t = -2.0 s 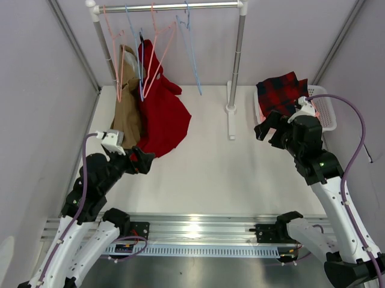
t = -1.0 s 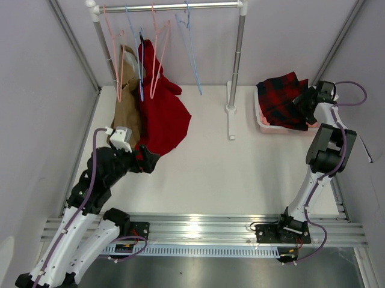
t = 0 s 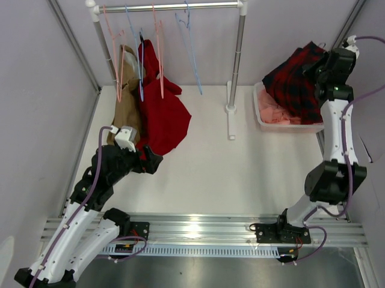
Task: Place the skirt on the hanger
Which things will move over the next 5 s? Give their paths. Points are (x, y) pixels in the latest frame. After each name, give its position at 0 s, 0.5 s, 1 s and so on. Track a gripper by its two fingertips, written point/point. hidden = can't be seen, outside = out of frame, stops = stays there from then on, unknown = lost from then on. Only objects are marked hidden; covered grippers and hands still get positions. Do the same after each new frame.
red and black plaid skirt: (296, 83) (278, 91) (242, 148) (218, 189) (213, 197) (213, 197) (216, 192) (219, 154) (211, 157) (215, 168) (218, 175)
robot's left gripper: (143, 153)/(162, 157) (143, 153)/(162, 157) (143, 153)/(162, 157) (159, 165)/(174, 166) (168, 174)/(182, 172) (170, 178)/(184, 176) (170, 179)/(184, 176) (175, 160)/(188, 156) (164, 160)/(177, 154) (171, 165)/(187, 159) (188, 134)/(207, 139)
robot's right gripper: (307, 68)/(308, 68) (302, 57)/(303, 58) (247, 108)/(248, 108) (215, 187)/(225, 182) (210, 182)/(226, 175) (209, 168)/(225, 163) (215, 157)/(215, 157) (205, 87)/(205, 87) (220, 185)/(220, 185) (229, 196)/(229, 196) (228, 197)/(228, 197)

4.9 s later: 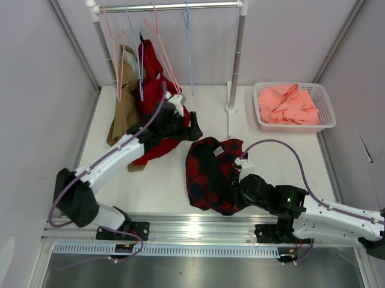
red and black plaid skirt: (218, 176) (218, 175) (217, 173) (219, 133) (221, 156) (219, 168) (222, 170) (223, 170) stops
robot's left gripper: (183, 134)/(202, 135) (189, 144)/(206, 153) (193, 142)/(193, 142) (169, 110)/(169, 110) (172, 160)/(172, 160) (182, 181)/(182, 181) (182, 181)/(183, 181) (183, 180)/(184, 180) stops
robot's right gripper: (227, 197)/(228, 197) (230, 196)/(230, 196) (239, 182)/(240, 181) (259, 88)/(259, 88) (254, 155)/(254, 155) (246, 182)/(253, 185) (239, 186)/(255, 191) (244, 202)/(259, 205) (239, 191)/(260, 196) (242, 192)/(263, 195) (250, 207)/(250, 207)

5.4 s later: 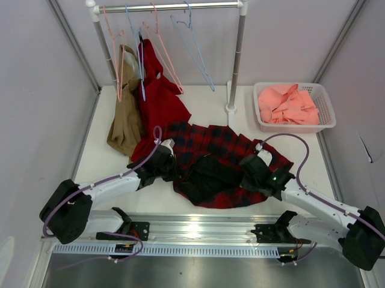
robot's left gripper: (184, 175)/(184, 175) (180, 173)/(182, 172) (179, 172)/(185, 171) (177, 161)/(189, 160) (178, 128)/(191, 128) (162, 65)/(183, 61) (153, 51)/(174, 46) (154, 49)/(174, 45) (153, 43)/(172, 39) (150, 41)/(167, 38) (156, 39)/(157, 39)
robot's right gripper: (242, 182)/(242, 182) (243, 176)/(244, 176) (243, 187)/(254, 192) (241, 176)/(256, 182) (241, 166)/(256, 171) (238, 157)/(254, 160) (234, 153)/(250, 155) (232, 148)/(248, 149) (231, 146)/(247, 146) stops

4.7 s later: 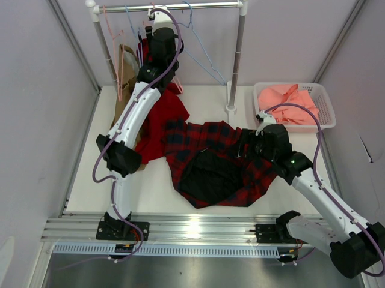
pink wire hanger: (163, 49) (160, 49) (157, 48) (153, 48) (154, 55) (153, 61) (152, 71) (149, 102) (153, 143) (162, 164) (165, 169)
robot's left gripper: (152, 40)/(161, 39) (156, 38)/(156, 38) (153, 36)/(153, 36) (150, 33)/(150, 33) (157, 43)/(157, 43) (155, 43)/(155, 43) (155, 56)/(155, 56) (154, 90)/(154, 90) (162, 138)/(162, 138) (172, 164)/(172, 164) (178, 167)/(178, 167)
robot's right gripper: (232, 147)/(247, 147) (231, 146)/(246, 146) (231, 146)/(246, 146) (231, 146)/(246, 146) (232, 146)/(246, 146) (232, 146)/(246, 146) (232, 146)/(247, 146) (233, 149)/(247, 149) (234, 154)/(249, 154) (223, 165)/(237, 164) (227, 169)/(236, 168)

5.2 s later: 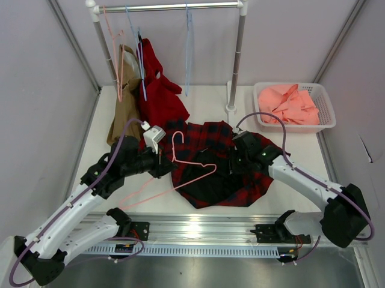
pink wire hanger: (167, 171) (164, 174) (164, 178) (167, 179) (172, 179) (183, 176) (191, 175) (195, 176) (198, 176) (201, 176) (203, 176)
robot's left gripper: (176, 166)/(176, 166) (171, 168)/(171, 168) (172, 171)/(172, 171) (174, 174)/(174, 174) (179, 175)/(179, 175) (189, 171)/(189, 171) (197, 170)/(197, 170) (200, 171)/(200, 171) (202, 170)/(202, 170) (205, 171)/(205, 171) (208, 171)/(208, 171)
robot's right gripper: (228, 171)/(233, 171) (223, 173)/(229, 173) (223, 170)/(231, 169) (225, 168)/(230, 168) (228, 168)/(229, 168) (230, 165)/(231, 165) (233, 162)/(234, 162) (234, 162)/(234, 162) (237, 162)/(237, 162) (242, 162)/(243, 162) (245, 161)/(247, 162)

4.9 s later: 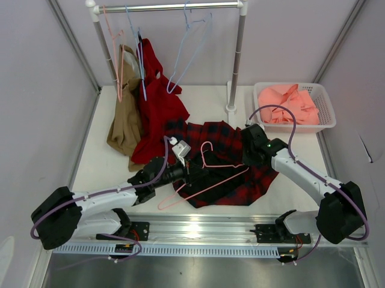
pink wire hanger: (203, 176) (204, 175) (205, 174) (207, 174) (208, 175) (206, 173) (193, 173) (182, 178) (181, 183) (186, 182) (188, 181)
robot's left gripper: (208, 171)/(208, 171) (208, 169)/(208, 169) (210, 168)/(210, 168) (211, 169)/(211, 169) (211, 168)/(211, 168) (210, 168)/(210, 168) (198, 160)/(198, 160) (186, 170)/(186, 170) (188, 176)/(188, 176) (193, 175)/(193, 175) (195, 174)/(195, 174)
robot's right gripper: (245, 161)/(247, 161) (245, 162)/(248, 162) (242, 162)/(256, 163) (243, 162)/(251, 163) (247, 161)/(253, 162) (249, 163)/(255, 165) (245, 164)/(251, 165) (234, 164)/(239, 164) (234, 163)/(239, 162) (231, 169)/(236, 166) (231, 170)/(237, 167)

